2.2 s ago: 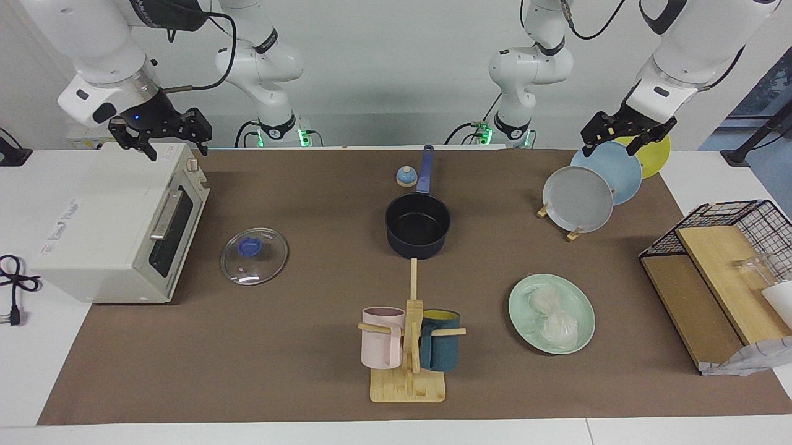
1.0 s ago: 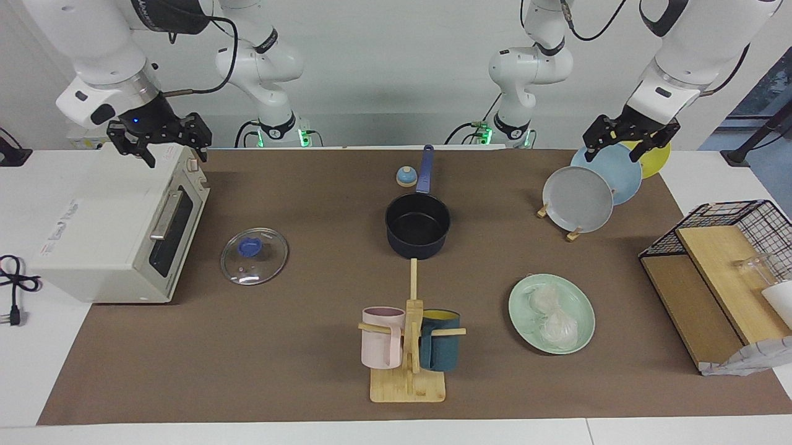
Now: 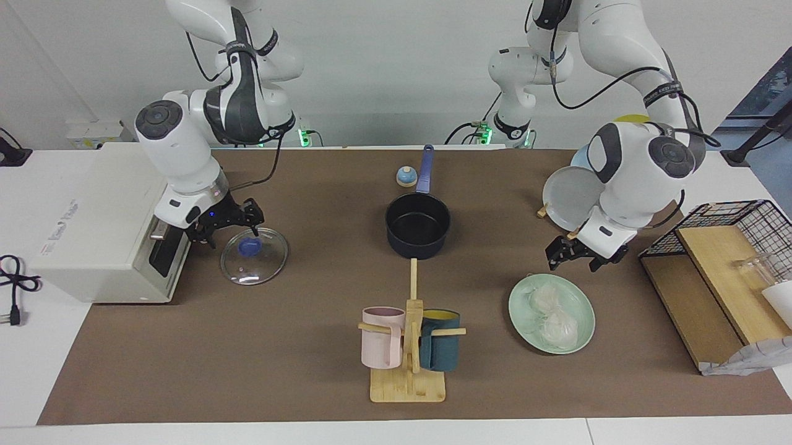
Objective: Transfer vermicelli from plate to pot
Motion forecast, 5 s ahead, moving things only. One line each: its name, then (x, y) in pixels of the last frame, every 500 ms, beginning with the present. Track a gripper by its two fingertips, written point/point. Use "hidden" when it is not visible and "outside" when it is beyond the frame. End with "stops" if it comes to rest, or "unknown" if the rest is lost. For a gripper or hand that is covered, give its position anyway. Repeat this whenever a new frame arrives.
white vermicelli bundle: (553, 316) (553, 316) (553, 316) (553, 318) (557, 294) (540, 235) (466, 192) (425, 203) (411, 227) stops
glass lid with blue knob: (255, 256) (255, 256) (255, 256) (255, 256) (255, 256) (255, 256) (255, 256) (256, 256) (257, 256) (257, 248) (285, 234)
robot's left gripper: (555, 268)/(593, 269) (538, 297)/(575, 298) (537, 311)/(573, 313) (548, 314)/(559, 315) (557, 297)/(566, 298) (546, 229)/(555, 229) (454, 174)/(463, 174) (408, 189)/(416, 190) (404, 222)/(412, 222) (405, 229)/(414, 229) (430, 213)/(464, 215)
robot's right gripper: (215, 245)/(255, 234) (235, 254)/(270, 242) (238, 255)/(272, 243) (235, 255)/(269, 243) (238, 254)/(268, 244) (239, 254)/(268, 244) (239, 254)/(267, 245) (241, 253)/(264, 245) (242, 252)/(265, 244) (238, 247)/(263, 237) (258, 228)/(285, 219)

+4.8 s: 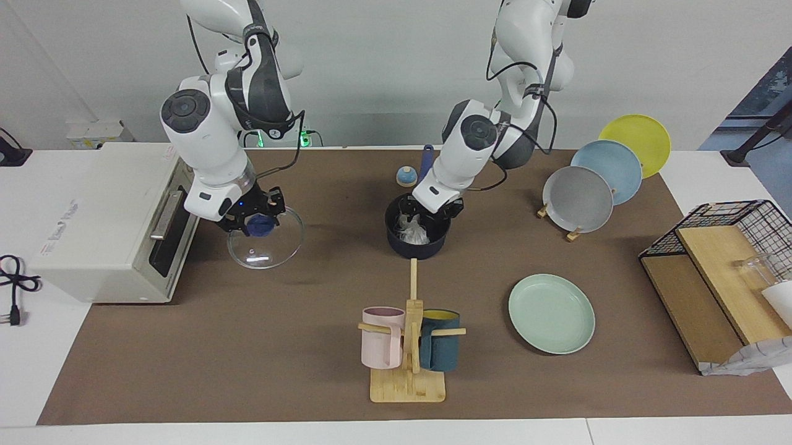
glass lid with blue knob: (265, 237) (324, 228) (409, 215) (418, 222) stops
robot's left gripper: (409, 222)/(435, 224) (495, 203)/(531, 203) (565, 191)/(603, 190) (570, 179)/(610, 177) (579, 152)/(621, 149) (578, 164)/(619, 162) stops
robot's right gripper: (249, 233)/(275, 224) (311, 220)/(339, 214) (396, 205)/(422, 202) (408, 215)/(433, 213) (406, 214)/(430, 211) (406, 213)/(430, 211) (409, 210)/(432, 208) (408, 211)/(431, 208) (400, 210)/(435, 207) (347, 215)/(387, 213) (240, 183)/(285, 181)

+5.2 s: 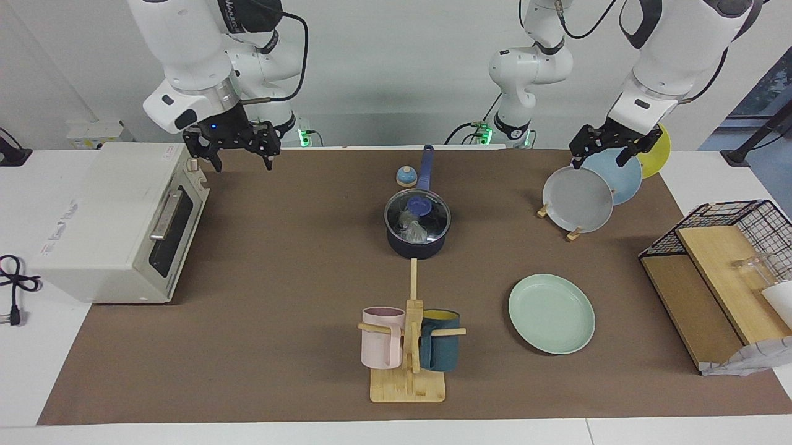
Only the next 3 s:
robot's right gripper: (222, 169)/(268, 168) (210, 163)/(255, 161) (181, 162)/(226, 160) stops

